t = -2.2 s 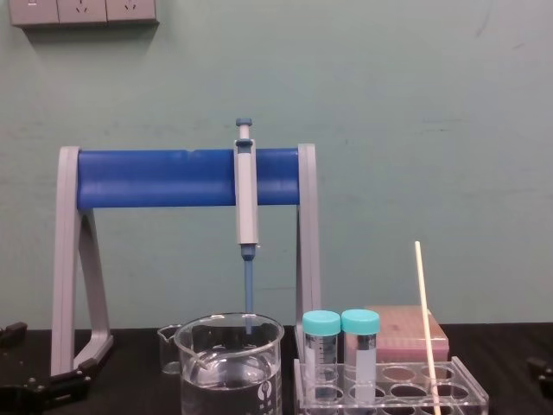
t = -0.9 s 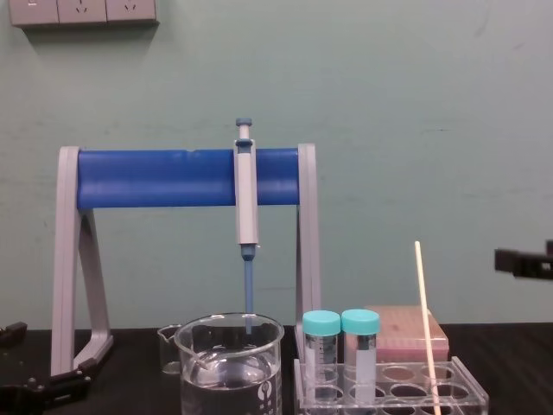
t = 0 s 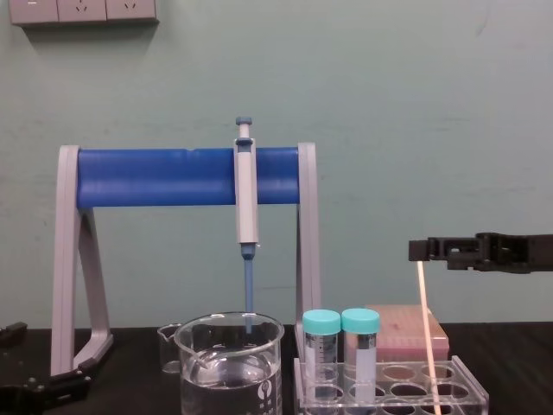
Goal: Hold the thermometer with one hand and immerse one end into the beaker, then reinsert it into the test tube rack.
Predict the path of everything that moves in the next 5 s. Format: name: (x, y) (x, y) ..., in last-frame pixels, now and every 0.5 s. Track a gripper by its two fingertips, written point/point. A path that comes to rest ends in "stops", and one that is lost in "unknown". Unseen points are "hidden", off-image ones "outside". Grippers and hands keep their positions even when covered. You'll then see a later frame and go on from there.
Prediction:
thin wooden stick (thermometer): (428, 334) (428, 334) (428, 334) (428, 334) (428, 334) (427, 333) (425, 333) (425, 329) (429, 305) (436, 256) (433, 198)
right gripper: (413, 251)/(451, 261) (400, 252)/(438, 271) (396, 263)/(435, 280) (390, 268)/(430, 283) (390, 270)/(426, 283) (398, 273)/(420, 280) (408, 274)/(416, 277) (413, 269)/(417, 270) (418, 239)/(422, 241) (425, 189)/(429, 191) (427, 132)/(431, 133)

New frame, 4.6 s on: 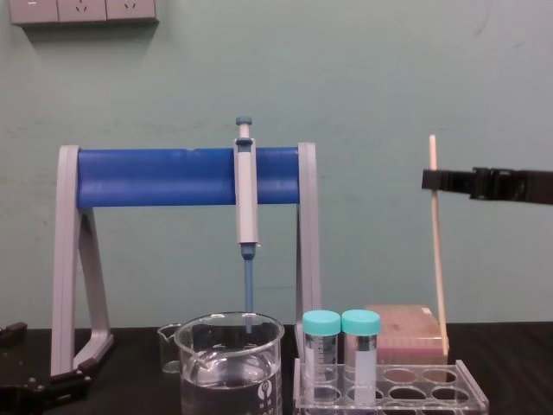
thin wooden stick (thermometer): (438, 246) (432, 186) (360, 128) (265, 146) (218, 207) (212, 245) (215, 262) (216, 267) (217, 270) stops
right gripper: (427, 179)/(431, 181) (427, 120)/(431, 122) (356, 56)/(361, 59) (260, 70)/(264, 73) (208, 136)/(213, 138) (200, 178)/(204, 179) (201, 195)/(205, 196) (202, 200)/(206, 201) (203, 203)/(207, 203) stops

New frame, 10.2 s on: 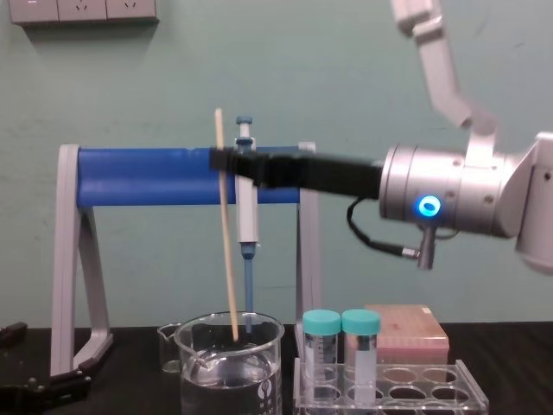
thin wooden stick (thermometer): (226, 225) (275, 149) (386, 187) (435, 223) (429, 256) (426, 284) (422, 306) (426, 307) (422, 294) (417, 288) (416, 288)
right gripper: (214, 158)/(219, 160) (270, 76)/(274, 79) (378, 117)/(383, 119) (426, 155)/(431, 156) (419, 189)/(424, 188) (412, 219)/(419, 217) (408, 241)/(415, 239) (410, 246)/(419, 243) (406, 234)/(415, 232) (403, 226)/(411, 223) (402, 226)/(410, 223)

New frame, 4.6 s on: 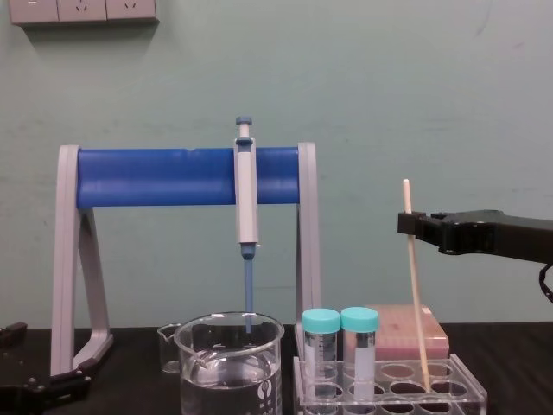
thin wooden stick (thermometer): (416, 286) (416, 289) (416, 292) (418, 300) (422, 311) (424, 320) (425, 321) (428, 319) (429, 321) (423, 335) (423, 335)
right gripper: (402, 224)/(410, 221) (402, 226)/(410, 224) (402, 229)/(410, 226) (404, 236)/(413, 233) (409, 247)/(418, 245) (410, 257)/(419, 255) (406, 260)/(422, 256) (395, 261)/(426, 252) (387, 264)/(430, 249) (394, 264)/(440, 251) (460, 291)/(514, 282)

